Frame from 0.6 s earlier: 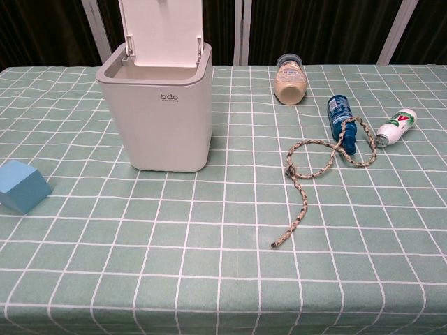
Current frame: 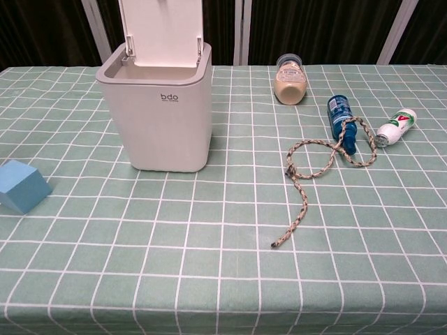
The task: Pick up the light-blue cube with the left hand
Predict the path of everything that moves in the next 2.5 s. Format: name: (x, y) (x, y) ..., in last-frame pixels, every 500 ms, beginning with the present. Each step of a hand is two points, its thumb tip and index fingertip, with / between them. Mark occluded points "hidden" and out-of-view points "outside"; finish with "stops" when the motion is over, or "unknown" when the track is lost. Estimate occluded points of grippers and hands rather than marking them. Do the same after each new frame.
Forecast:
light-blue cube: (20, 186) (20, 186) (20, 186) (14, 172) (5, 93) (11, 7)
left black robot hand: outside (0, 206)/(33, 141) (5, 220)/(50, 155) (10, 191)/(28, 156) (0, 170)/(10, 133) outside

